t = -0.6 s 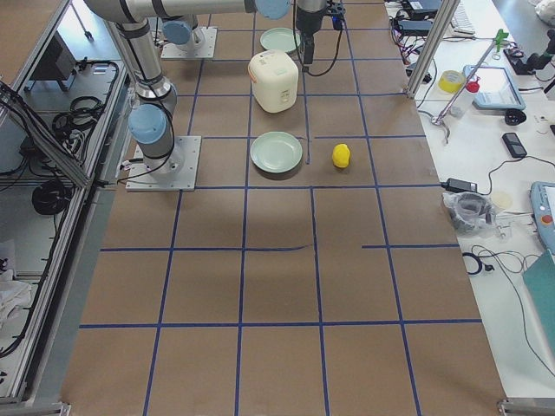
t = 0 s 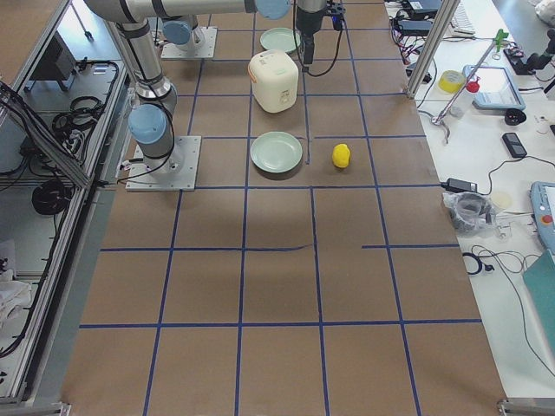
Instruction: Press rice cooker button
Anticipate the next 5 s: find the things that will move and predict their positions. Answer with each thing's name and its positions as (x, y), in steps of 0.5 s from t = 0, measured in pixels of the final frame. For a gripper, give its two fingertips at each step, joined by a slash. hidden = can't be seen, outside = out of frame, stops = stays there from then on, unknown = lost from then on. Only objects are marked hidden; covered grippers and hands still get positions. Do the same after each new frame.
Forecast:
black robot gripper: (307, 65)/(307, 63) (307, 65)/(307, 64) (307, 66)/(307, 64) (307, 66)/(307, 64) (307, 67)/(307, 66) (307, 68)/(307, 66) (302, 62)/(302, 60) (297, 56)/(297, 55) (289, 56)/(289, 54) (287, 59)/(287, 57) (286, 62)/(286, 61)

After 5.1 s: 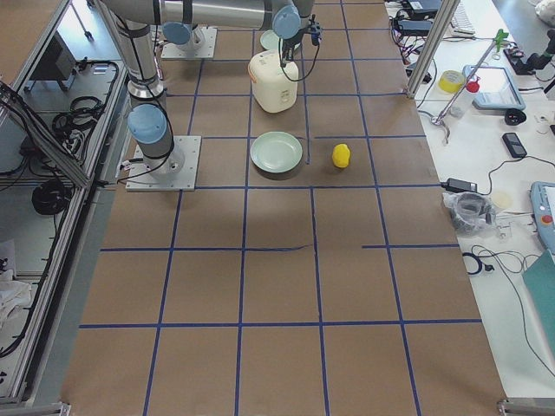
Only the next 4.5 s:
cream rice cooker: (274, 81) (274, 80) (274, 80) (274, 78) (273, 69) stops
black robot gripper: (286, 63)/(286, 62) (287, 63)/(287, 62) (288, 63)/(288, 62) (290, 62)/(290, 60) (300, 51)/(300, 50) (308, 55)/(308, 53) (316, 64)/(316, 62) (321, 70)/(321, 68) stops

